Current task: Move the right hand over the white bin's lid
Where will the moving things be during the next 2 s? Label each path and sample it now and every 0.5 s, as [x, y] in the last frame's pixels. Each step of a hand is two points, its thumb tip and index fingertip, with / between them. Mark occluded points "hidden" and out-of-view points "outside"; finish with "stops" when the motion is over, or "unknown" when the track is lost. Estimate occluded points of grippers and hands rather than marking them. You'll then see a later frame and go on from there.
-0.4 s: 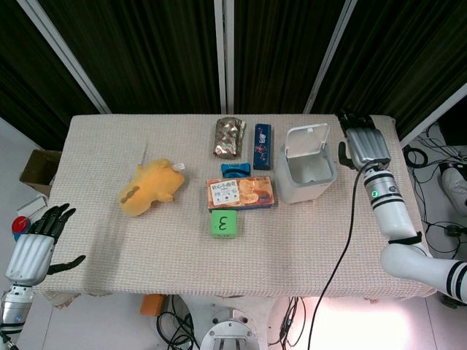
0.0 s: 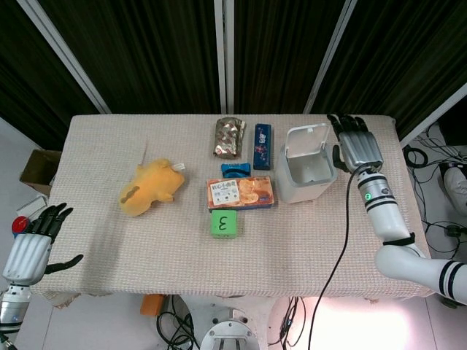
white bin lid: [306, 140] [306, 141] [304, 144] [307, 157] [309, 164]
right robot hand: [336, 146]/[328, 116] [325, 144]/[318, 114] [321, 149]/[311, 118] [322, 171]/[308, 141] [323, 184]/[306, 155]

